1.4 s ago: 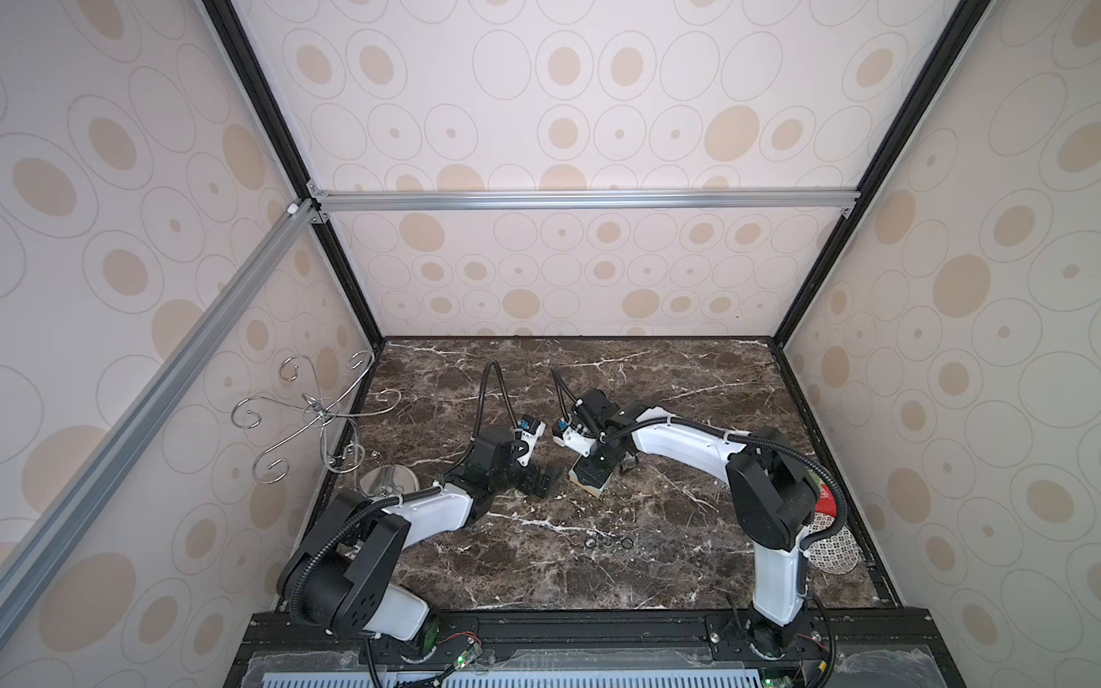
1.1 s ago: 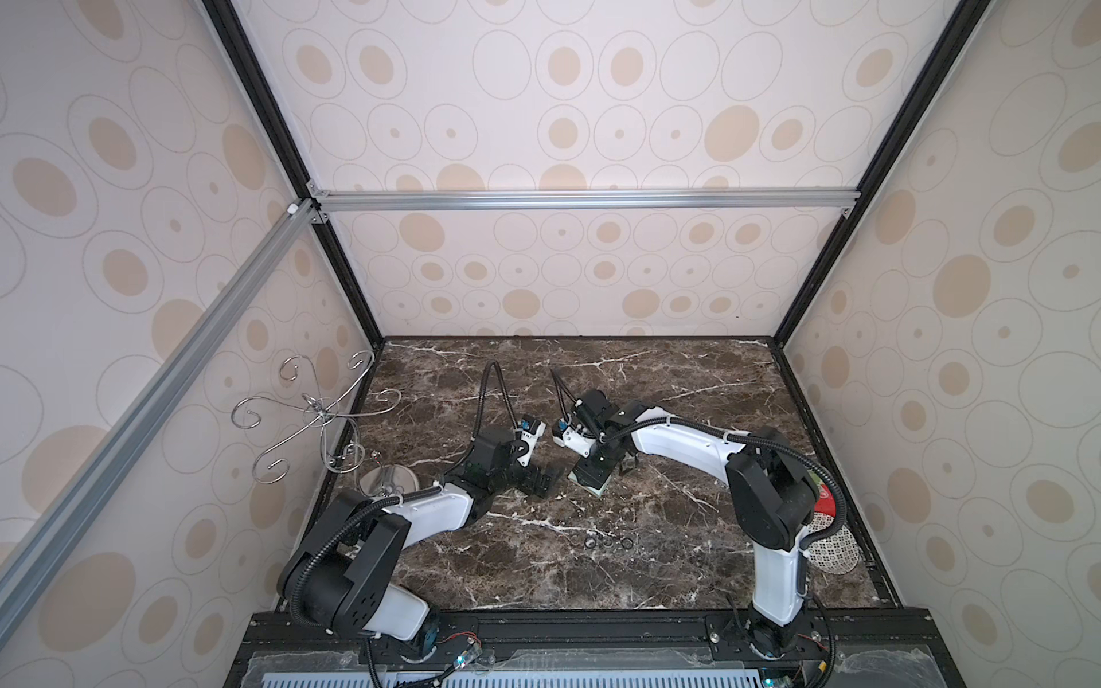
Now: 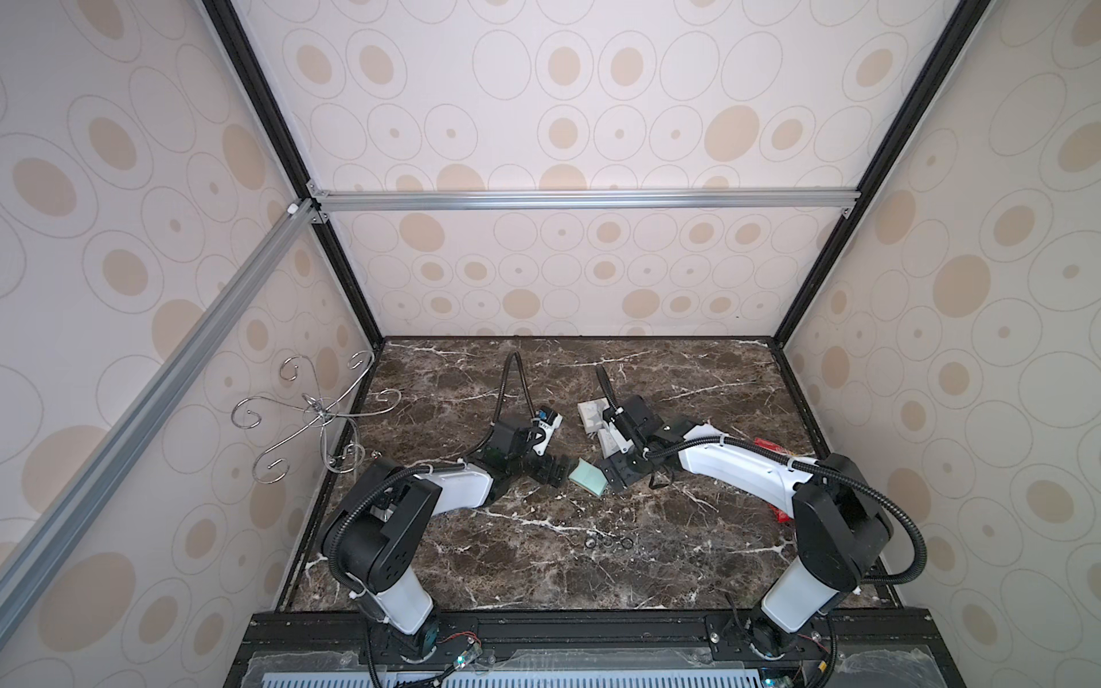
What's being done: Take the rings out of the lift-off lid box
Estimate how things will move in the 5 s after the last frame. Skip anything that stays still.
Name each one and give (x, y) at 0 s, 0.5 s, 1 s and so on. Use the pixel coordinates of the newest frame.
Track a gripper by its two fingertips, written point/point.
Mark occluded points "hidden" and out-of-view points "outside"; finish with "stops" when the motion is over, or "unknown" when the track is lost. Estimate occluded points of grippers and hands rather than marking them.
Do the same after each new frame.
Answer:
robot's left gripper: (546, 446)/(577, 462) (551, 446)/(582, 462) (554, 446)/(584, 462) (556, 446)/(586, 461) (542, 428)/(575, 445) (522, 435)/(556, 449) stops
robot's right gripper: (609, 476)/(643, 455) (605, 475)/(640, 457) (606, 472)/(642, 456) (602, 473)/(638, 458) (591, 479)/(620, 454) (580, 481)/(598, 454) (580, 482)/(595, 459) (583, 482)/(594, 464) (579, 484)/(591, 468) stops

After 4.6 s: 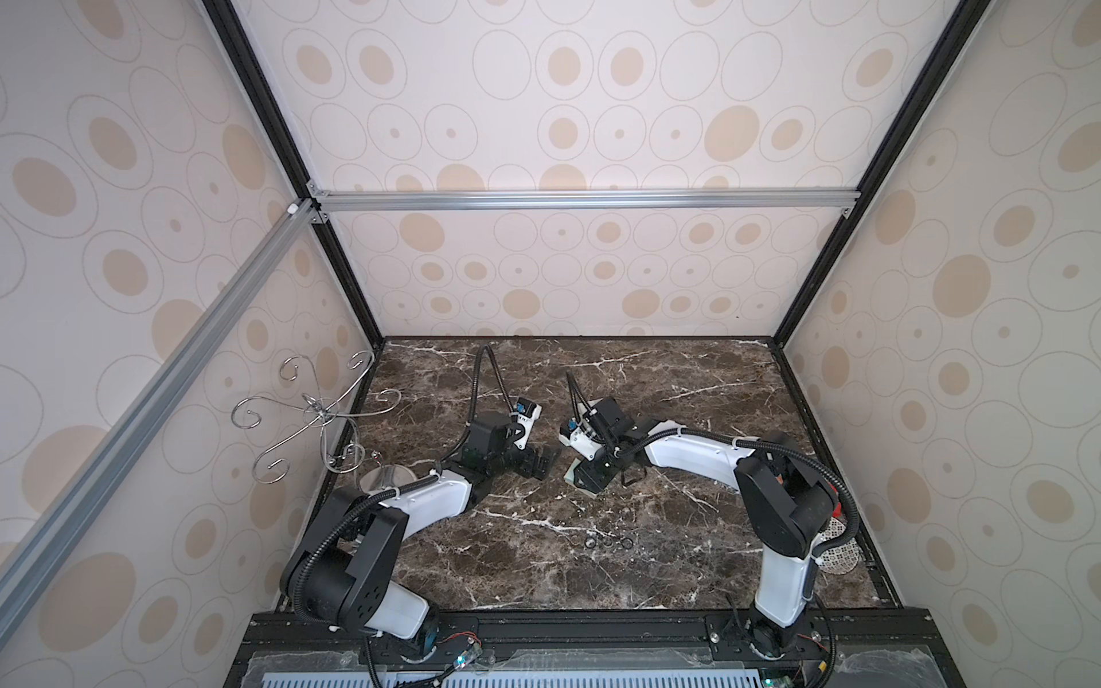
robot's left gripper: (526, 435)/(559, 450) (527, 435)/(559, 449) (527, 436)/(560, 450) (528, 438)/(560, 452) (539, 451)/(571, 467) (544, 450)/(576, 466) (546, 449)/(577, 466) (538, 393)/(574, 413) (451, 441)/(496, 444) (423, 442)/(467, 440) (408, 433)/(452, 427)
robot's right gripper: (577, 484)/(589, 470) (575, 483)/(587, 471) (575, 483)/(587, 472) (574, 490)/(595, 471) (601, 470)/(635, 453) (601, 479)/(638, 466) (598, 476)/(635, 465) (618, 442)/(658, 428) (701, 448)/(745, 448) (698, 430)/(740, 430) (700, 427)/(741, 428)

